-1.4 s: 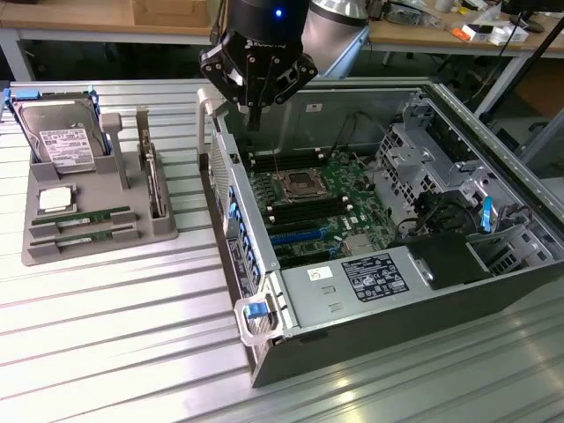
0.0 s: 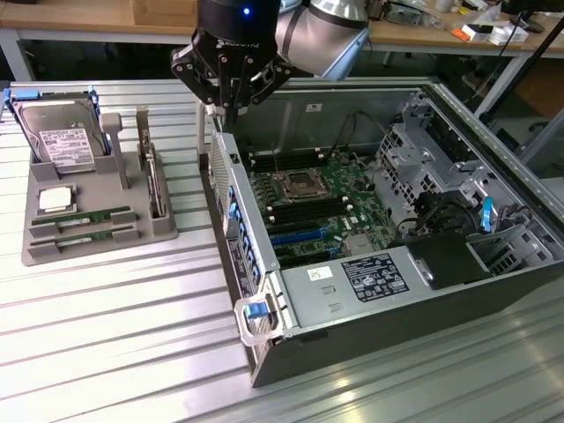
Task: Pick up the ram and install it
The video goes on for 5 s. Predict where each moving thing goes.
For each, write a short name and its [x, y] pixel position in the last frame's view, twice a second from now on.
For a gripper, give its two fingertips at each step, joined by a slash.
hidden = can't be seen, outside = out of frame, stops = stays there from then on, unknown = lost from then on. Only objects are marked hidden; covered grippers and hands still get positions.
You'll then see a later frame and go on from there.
gripper: [233, 128]/[233, 128] [229, 128]/[228, 128] [222, 129]/[222, 129] [218, 129]/[218, 129] [217, 129]/[217, 129] [213, 129]/[213, 129] [207, 130]/[207, 130] [203, 130]/[202, 130] [198, 130]/[198, 130] [194, 131]/[194, 131] [191, 131]/[191, 131]

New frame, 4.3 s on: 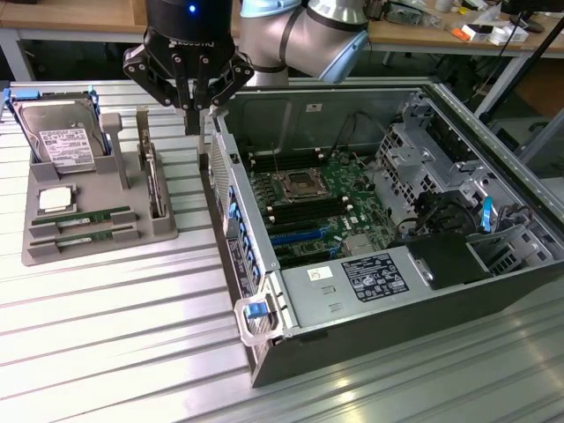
gripper: [195, 130]/[195, 130] [192, 131]/[192, 131] [189, 131]/[189, 131] [186, 131]/[185, 131] [181, 131]/[181, 131] [178, 132]/[178, 132] [174, 132]/[174, 132] [168, 132]/[168, 132] [162, 133]/[162, 133] [159, 133]/[158, 133] [153, 133]/[153, 133]

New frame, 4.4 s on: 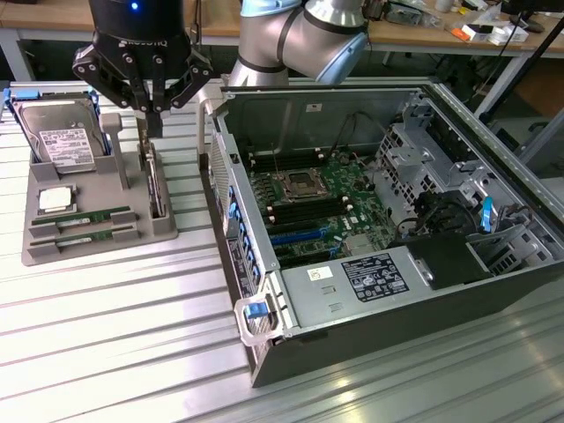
gripper: [159, 133]/[159, 133] [154, 133]/[154, 133] [150, 134]/[150, 134] [144, 134]/[144, 134] [139, 134]/[138, 134] [132, 135]/[132, 135] [124, 135]/[124, 135] [119, 136]/[119, 136] [114, 136]/[113, 136] [106, 137]/[106, 137] [98, 137]/[98, 137]

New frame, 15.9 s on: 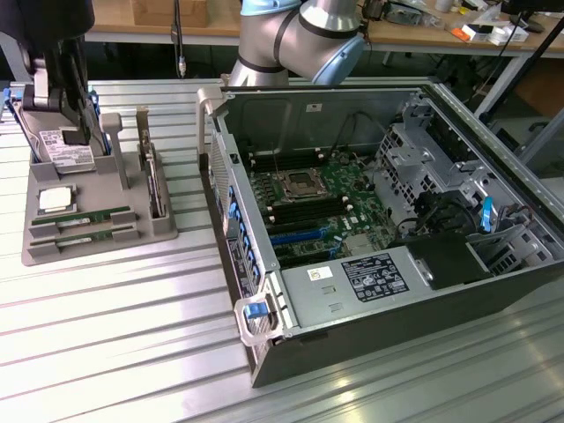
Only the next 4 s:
gripper: [79, 140]/[79, 140] [79, 140]/[79, 140] [79, 139]/[79, 141] [79, 132]/[78, 149] [80, 135]/[79, 152] [82, 139]/[81, 155] [83, 141]/[82, 158] [84, 144]/[83, 161] [85, 146]/[84, 163]

